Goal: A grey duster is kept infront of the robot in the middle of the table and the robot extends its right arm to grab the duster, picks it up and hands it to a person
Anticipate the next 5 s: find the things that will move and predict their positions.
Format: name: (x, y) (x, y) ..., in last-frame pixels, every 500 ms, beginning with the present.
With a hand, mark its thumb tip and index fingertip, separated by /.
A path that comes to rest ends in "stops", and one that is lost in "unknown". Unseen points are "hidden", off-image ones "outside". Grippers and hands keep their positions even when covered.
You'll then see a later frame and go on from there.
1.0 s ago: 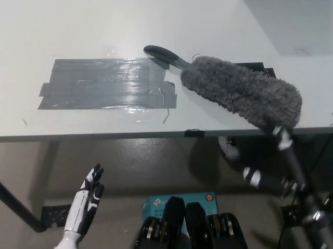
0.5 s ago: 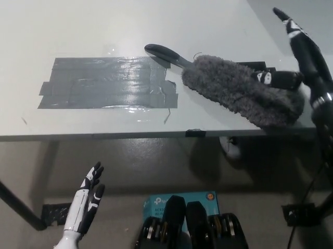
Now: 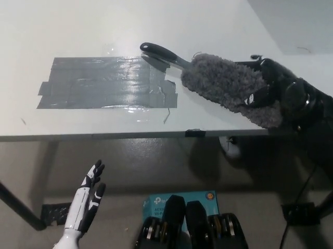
grey fluffy duster: (233, 86) (232, 88) (233, 87) (233, 87) (232, 87) (241, 81) (247, 82) (249, 87) (238, 102) (222, 121) (212, 129)
left robot hand: (103, 184)/(100, 160) (104, 181)/(101, 157) (104, 179)/(101, 155) (105, 174)/(101, 150) (104, 171)/(101, 147) (104, 167)/(101, 144) (105, 164)/(101, 144) (107, 167)/(102, 145) (108, 170)/(102, 148) stops
right robot hand: (243, 103)/(252, 57) (235, 114)/(244, 73) (241, 110)/(252, 73) (236, 105)/(250, 79) (234, 106)/(245, 78) (244, 96)/(250, 64) (250, 90)/(256, 63) (251, 86)/(260, 71) (243, 100)/(254, 92) (230, 120)/(240, 117) (224, 128)/(229, 126)

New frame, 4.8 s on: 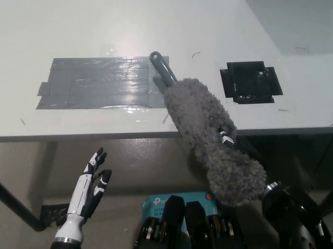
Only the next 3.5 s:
grey fluffy duster: (210, 134) (216, 121) (221, 111) (226, 105) (226, 84) hidden hidden hidden
left robot hand: (109, 171)/(102, 148) (106, 168)/(102, 148) (104, 166)/(102, 146) (104, 163)/(101, 143) (104, 163)/(102, 142) (105, 164)/(102, 142) (106, 166)/(102, 143) (106, 168)/(102, 145)
right robot hand: (220, 131)/(229, 132) (232, 122)/(229, 116) (243, 115)/(225, 101) (251, 108)/(216, 90) (252, 105)/(214, 87) (252, 104)/(214, 88) (249, 131)/(234, 110) (247, 148)/(248, 132)
human hand: outside outside outside (205, 29)/(186, 36) (206, 18)/(189, 25) outside outside outside

